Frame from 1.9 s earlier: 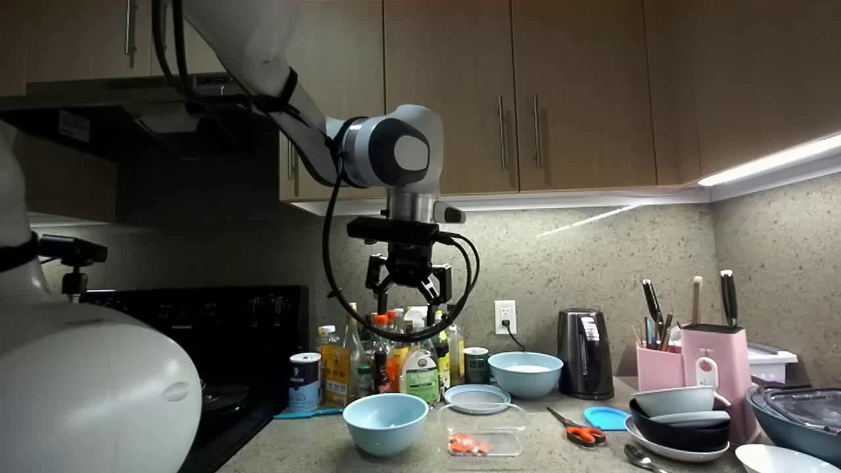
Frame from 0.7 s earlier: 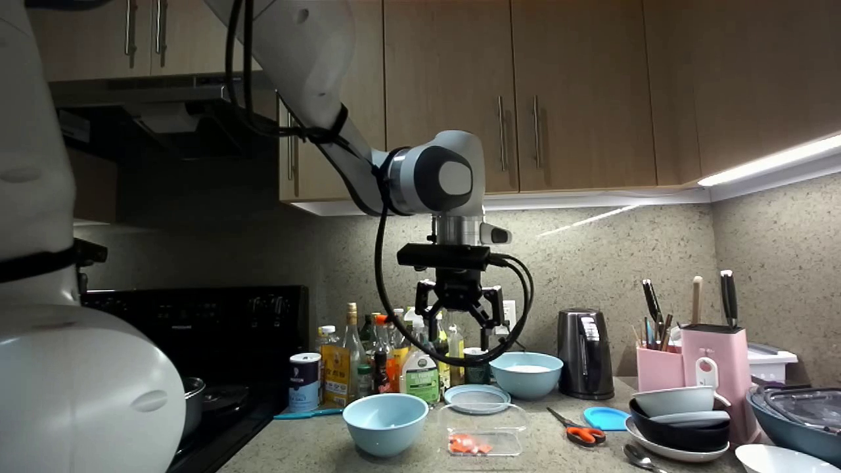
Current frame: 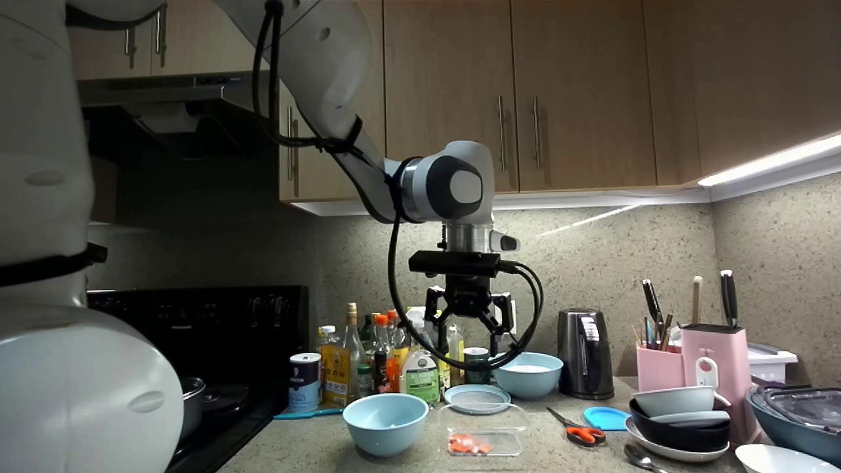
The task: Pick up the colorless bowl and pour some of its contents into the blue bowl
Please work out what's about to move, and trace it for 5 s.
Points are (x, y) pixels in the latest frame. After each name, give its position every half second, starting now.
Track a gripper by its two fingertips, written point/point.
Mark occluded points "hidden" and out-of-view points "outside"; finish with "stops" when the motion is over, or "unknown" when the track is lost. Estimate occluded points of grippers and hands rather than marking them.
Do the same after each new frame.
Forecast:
orange food piece: (459, 447) (459, 447) (459, 447) (459, 447) (459, 447) (459, 447) (459, 447) (459, 447) (465, 450) (472, 460) (476, 456)
gripper: (492, 356)/(445, 348) (531, 377)/(480, 373) (533, 381)/(483, 377) (554, 386)/(506, 386) (561, 391)/(515, 394) (542, 403)/(499, 399) (550, 414)/(508, 410) (544, 430)/(504, 426) (543, 434)/(523, 432) (542, 431)/(536, 430) (541, 416)/(536, 415)

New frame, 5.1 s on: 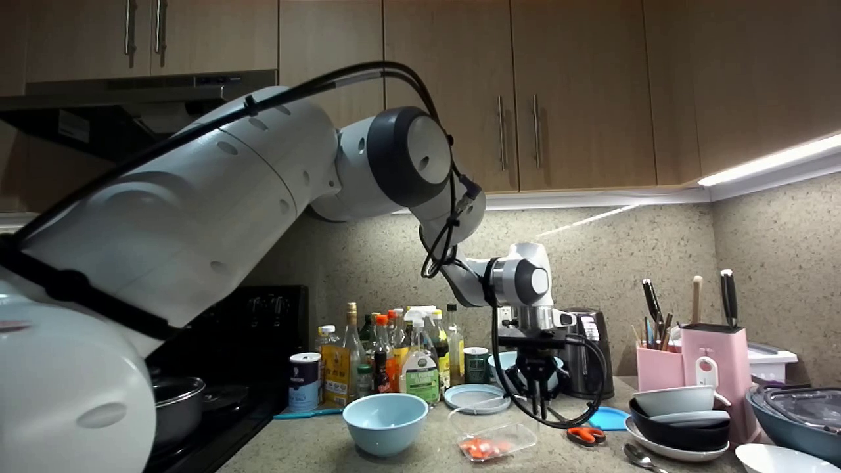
clear plastic container: (494, 430) (497, 436) (499, 439) (502, 439) (491, 412) (473, 378) (458, 365) (454, 366) (456, 377) (449, 376) (442, 370)
orange and pink food pieces: (485, 448) (484, 454) (487, 457) (492, 461) (483, 431) (468, 396) (456, 386) (455, 386) (459, 400) (454, 401) (445, 396)
orange food piece: (477, 453) (476, 458) (479, 461) (485, 464) (476, 434) (459, 400) (448, 391) (446, 392) (454, 406) (448, 407) (440, 403)
gripper: (543, 419)/(537, 418) (559, 441)/(533, 436) (560, 448)/(538, 444) (554, 442)/(549, 441) (536, 410)/(533, 410) (519, 368)/(516, 368) (494, 350)/(492, 351) (496, 344)/(494, 344) (488, 354)/(486, 354) (481, 353)/(480, 354) (473, 343)/(472, 344)

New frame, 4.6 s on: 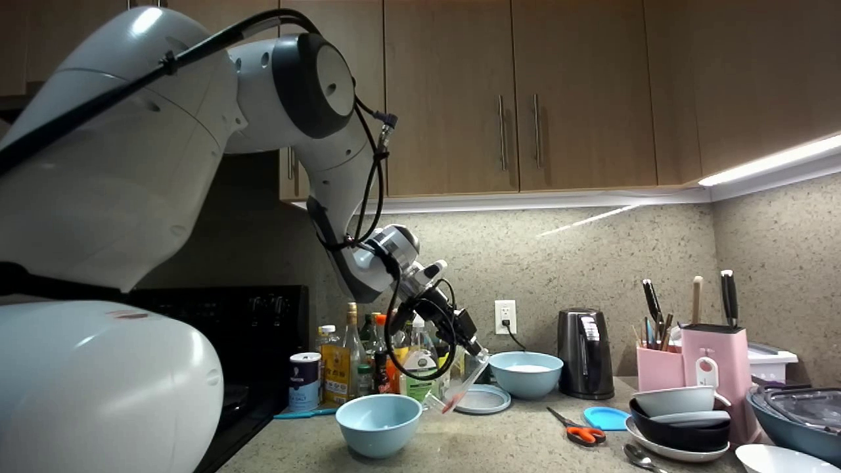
clear plastic container: (448, 376) (441, 368) (428, 364) (422, 364) (424, 365) (419, 370) (412, 369) (411, 369) (410, 365) (407, 364) (402, 366)
orange and pink food pieces: (453, 401) (444, 395) (428, 392) (420, 396) (423, 403) (418, 407) (414, 402) stops
orange food piece: (447, 407) (439, 402) (424, 397) (418, 401) (422, 407) (420, 408) (420, 400) (422, 400) (424, 397) (423, 395) (416, 399)
gripper: (479, 353)/(478, 354) (472, 338)/(471, 339) (448, 330)/(448, 331) (432, 333)/(432, 335) (430, 332)/(430, 334) (420, 335)/(421, 338) (405, 323)/(406, 325) (401, 323)/(403, 326) (399, 325)/(401, 328) (394, 320)/(396, 323) (385, 326)/(388, 328)

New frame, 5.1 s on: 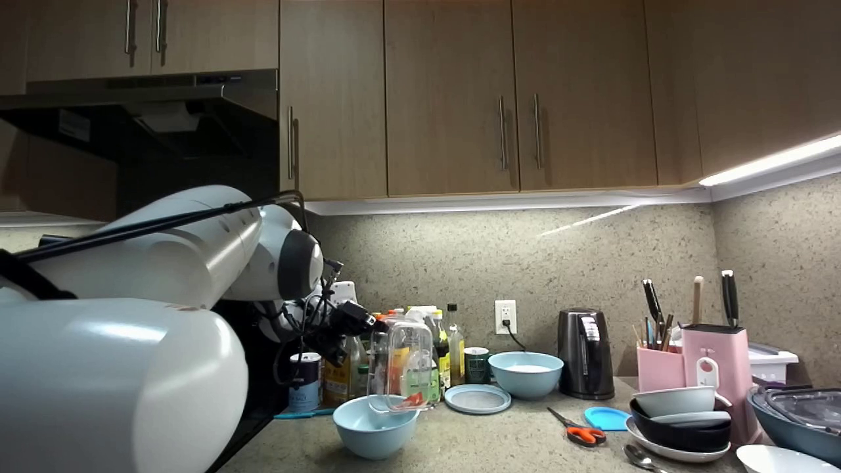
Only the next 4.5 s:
clear plastic container: (401, 367) (387, 371) (391, 366) (397, 360) (399, 351) (402, 345) (415, 366) (425, 384) (434, 401) (440, 413)
light blue bowl: (376, 426) (376, 426) (376, 426) (376, 426) (376, 426) (376, 425) (380, 424) (387, 421) (395, 418) (401, 417)
orange and pink food pieces: (411, 401) (399, 413) (398, 414) (397, 414) hidden hidden hidden hidden hidden hidden
orange food piece: (415, 399) (404, 410) (405, 416) (408, 421) (412, 440) (417, 465) stops
gripper: (383, 326)/(386, 328) (364, 328)/(367, 330) (364, 324)/(367, 326) (372, 315)/(375, 318) (387, 303)/(389, 306) (389, 291)/(397, 300) (404, 312)/(416, 329) (439, 329)/(447, 347) (454, 323)/(458, 340) (453, 322)/(457, 340)

